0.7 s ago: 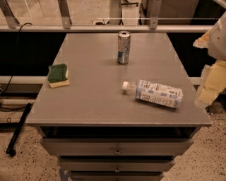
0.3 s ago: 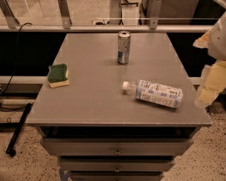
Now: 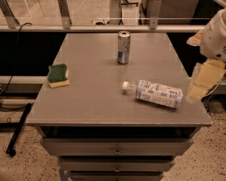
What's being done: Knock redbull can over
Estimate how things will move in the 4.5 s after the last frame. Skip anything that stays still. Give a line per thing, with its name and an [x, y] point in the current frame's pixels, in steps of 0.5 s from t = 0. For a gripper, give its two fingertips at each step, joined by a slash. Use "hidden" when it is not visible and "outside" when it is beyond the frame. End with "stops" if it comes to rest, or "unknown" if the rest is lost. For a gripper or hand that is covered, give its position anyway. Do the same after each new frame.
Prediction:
silver and blue Red Bull can: [124, 48] [124, 48] [124, 48] [124, 48] [123, 48] [123, 48] [122, 48] [102, 58] [96, 67] [99, 71]
robot gripper: [190, 101]/[188, 42] [167, 88]/[171, 39] [147, 78]/[155, 36] [135, 72]/[145, 36] [127, 69]/[137, 36] [122, 67]/[131, 36] [117, 65]/[124, 35] [111, 68]/[115, 39] [113, 68]/[114, 37] [120, 62]/[121, 32]

